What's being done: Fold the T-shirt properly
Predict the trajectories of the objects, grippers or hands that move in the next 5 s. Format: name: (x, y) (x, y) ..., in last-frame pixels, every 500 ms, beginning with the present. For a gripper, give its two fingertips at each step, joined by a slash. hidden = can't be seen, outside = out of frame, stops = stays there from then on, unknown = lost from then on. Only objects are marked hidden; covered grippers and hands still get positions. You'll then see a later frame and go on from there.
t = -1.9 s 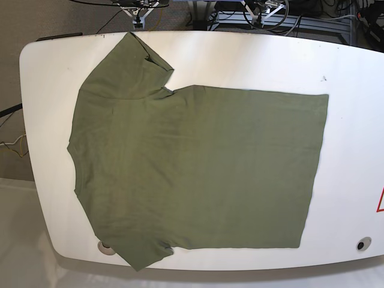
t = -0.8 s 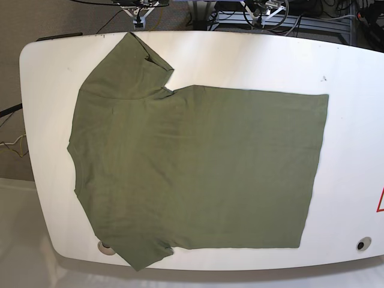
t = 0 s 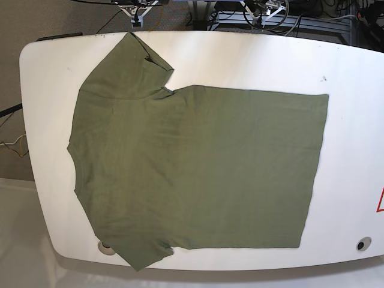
robot's left gripper: (254, 12)/(254, 12) (254, 11)/(254, 11) (254, 11)/(254, 11) (254, 11)/(254, 11) (254, 11)/(254, 11) (254, 10)/(254, 10) (254, 10)/(253, 10) (253, 9)/(253, 9) (256, 5)/(256, 5) (257, 4)/(257, 4) (259, 2)/(258, 1)
robot's right gripper: (141, 3)/(141, 3) (142, 3)/(141, 3) (142, 3)/(141, 3) (141, 2)/(141, 2) (141, 1)/(141, 1) (141, 1)/(141, 1) (141, 1)/(141, 1) (141, 2)/(141, 2) outside outside outside

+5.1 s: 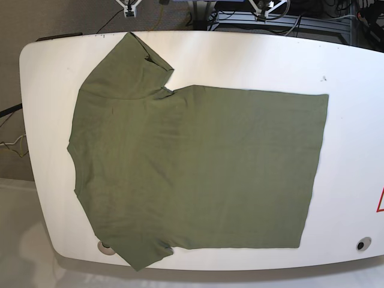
robot's left gripper: (257, 4)/(257, 4) (258, 4)/(258, 4) outside outside outside outside outside (295, 11)/(294, 11) (304, 21)/(304, 21) (323, 38)/(323, 38) (331, 52)/(323, 50)
robot's right gripper: outside outside outside outside outside outside outside (83, 18)/(83, 18) (92, 33)/(92, 33) (100, 57)/(99, 57) (110, 71)/(93, 71)

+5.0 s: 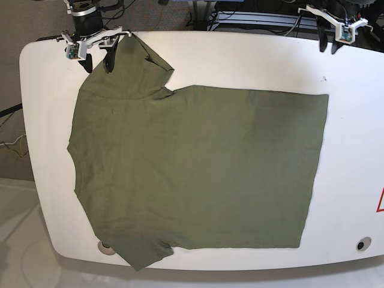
robot's left gripper: (331, 52)/(323, 50) (335, 69)/(319, 66) (334, 70)/(321, 68) (340, 77)/(327, 76) (336, 76)/(322, 75) (338, 79)/(325, 77) (343, 79)/(330, 77) (342, 78)/(329, 77) (342, 78)/(329, 77) (342, 80)/(330, 79) (344, 87)/(328, 85)
robot's right gripper: (110, 71)/(93, 71) (107, 75)/(94, 74) (99, 75)/(87, 72) (110, 73)/(100, 69) (115, 72)/(106, 67) (116, 76)/(109, 72) (111, 76)/(104, 71) (114, 78)/(106, 73) (121, 79)/(113, 75) (123, 76)/(120, 74) (121, 75)/(121, 75)

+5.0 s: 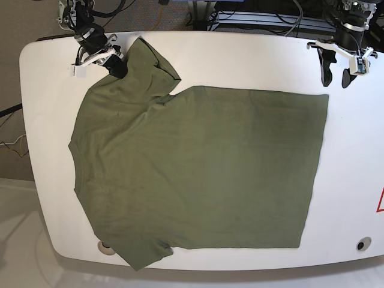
robot's left gripper: (344, 87)/(328, 85) (373, 80)/(360, 85) (361, 68)/(352, 75) (358, 73)/(347, 79) (343, 83)/(331, 88) (332, 93)/(320, 97) (329, 94)/(317, 98) (327, 98)/(316, 103) (327, 100)/(316, 104) (320, 99)/(319, 99) (319, 97)/(318, 98)

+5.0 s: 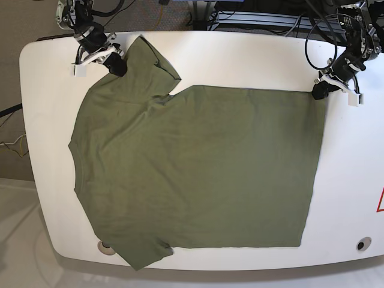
olive green T-shirt: (190, 159) (189, 153) (189, 150) (183, 136) (180, 135) (179, 142) (179, 154) (179, 162) (179, 163) stops
robot's left gripper: (319, 97)/(318, 98) (317, 93)/(316, 93) (316, 87)/(316, 87) (313, 77)/(312, 77) (313, 81)/(313, 81) (316, 110)/(316, 110) (317, 131)/(316, 131) (317, 134)/(317, 134) (311, 137)/(311, 137) (309, 144)/(309, 144) (310, 147)/(309, 147)
robot's right gripper: (122, 74)/(122, 74) (116, 68)/(115, 68) (110, 68)/(109, 68) (96, 48)/(95, 48) (100, 51)/(99, 51) (92, 86)/(91, 86) (89, 107)/(89, 107) (89, 116)/(88, 116) (86, 132)/(86, 132) (91, 146)/(90, 146) (95, 147)/(95, 146)

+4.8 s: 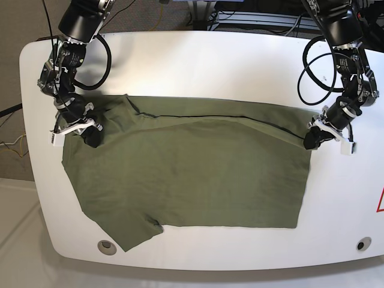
robot's left gripper: (310, 149)/(310, 149) (313, 147)/(311, 147) (313, 147)/(312, 147) (315, 147)/(310, 148) (319, 145)/(308, 147) (320, 136)/(309, 137) (319, 126)/(306, 126) (317, 117)/(304, 118) (317, 116)/(305, 118) (312, 120)/(311, 120) (311, 120)/(310, 120)
robot's right gripper: (96, 147)/(95, 147) (92, 142)/(92, 142) (88, 145)/(87, 144) (93, 150)/(88, 147) (90, 159)/(78, 154) (83, 148)/(68, 146) (72, 138)/(56, 133) (76, 130)/(62, 125) (77, 124)/(62, 119) (73, 116)/(59, 112) (72, 117)/(59, 112)

